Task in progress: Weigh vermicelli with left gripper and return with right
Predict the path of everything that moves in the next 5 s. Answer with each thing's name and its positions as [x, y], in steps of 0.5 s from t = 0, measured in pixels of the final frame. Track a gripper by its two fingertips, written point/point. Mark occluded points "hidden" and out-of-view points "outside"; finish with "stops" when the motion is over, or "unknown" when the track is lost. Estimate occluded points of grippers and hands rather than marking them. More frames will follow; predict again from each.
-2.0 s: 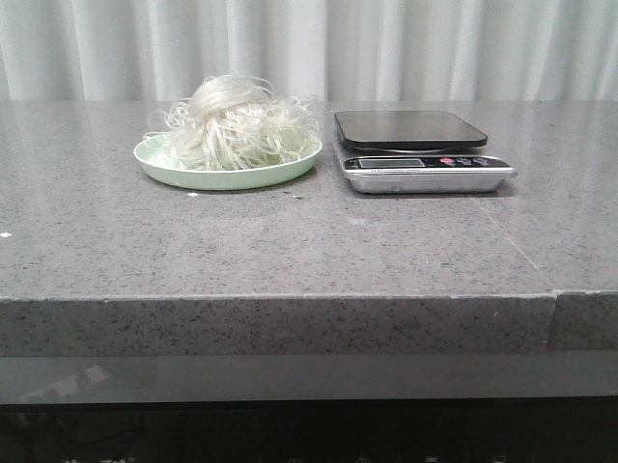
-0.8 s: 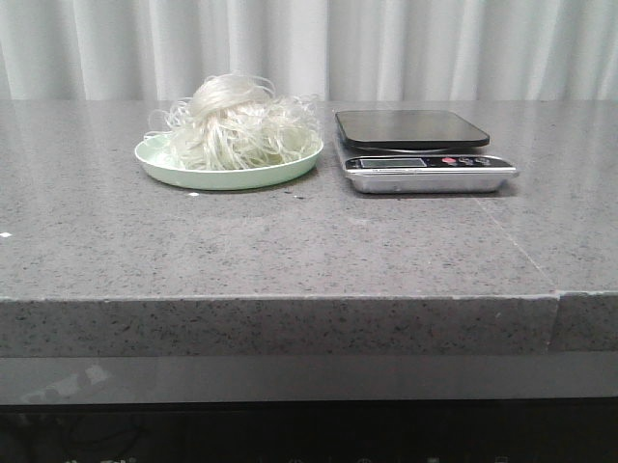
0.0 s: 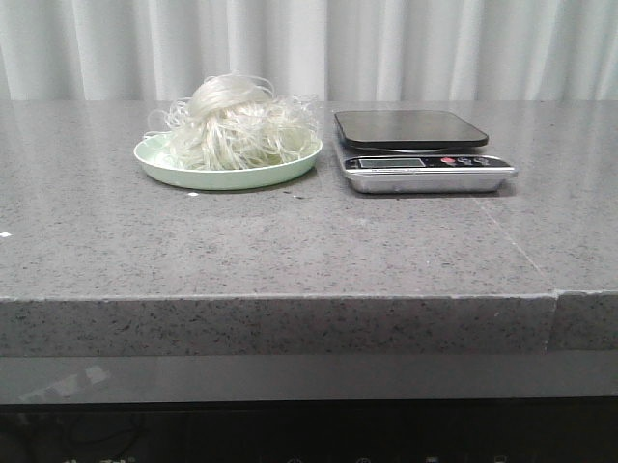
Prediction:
white vermicelli bundle: [240, 127] [240, 127] [240, 127] [240, 127] [240, 127] [240, 129] [241, 121] [236, 51] [326, 14] [394, 42] [386, 89]
left gripper: outside outside outside outside [157, 74]/[222, 84] [186, 92]/[245, 101] [220, 95]/[245, 100] [216, 25]/[237, 30] outside outside outside

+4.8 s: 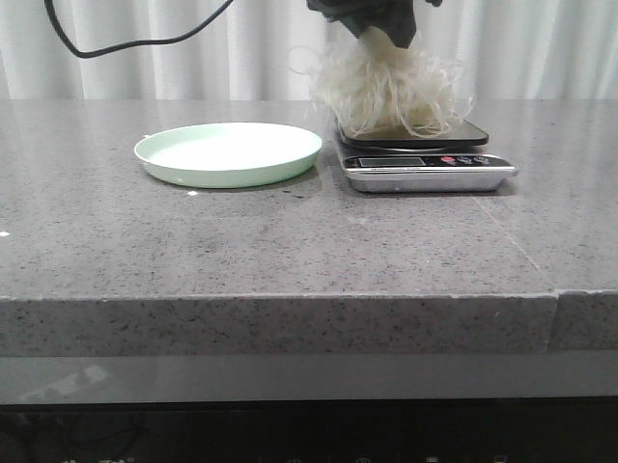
white vermicelli bundle: [388, 87] [383, 91] [383, 91] [383, 91] [383, 91] [383, 91] [383, 91] [383, 91] [381, 93] [377, 91] [322, 45]
right gripper: outside outside outside outside outside outside outside outside [375, 88]/[425, 86] [383, 87]/[410, 85] outside

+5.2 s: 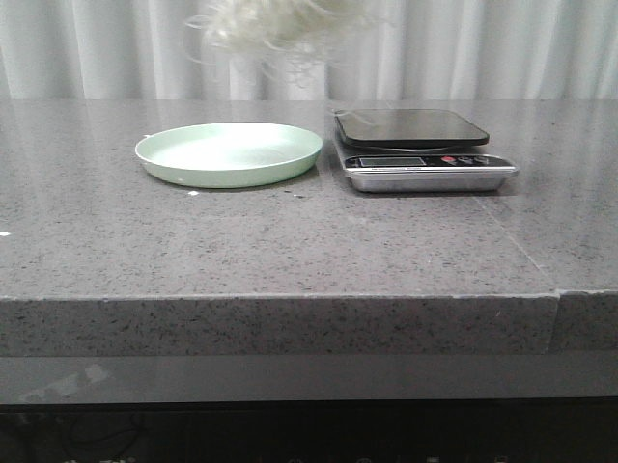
white vermicelli bundle: [285, 16] [209, 68] [227, 126] stops
right gripper: outside [205, 23]/[235, 27] [201, 49]/[253, 50] [206, 6]/[267, 11] outside outside outside outside outside outside outside

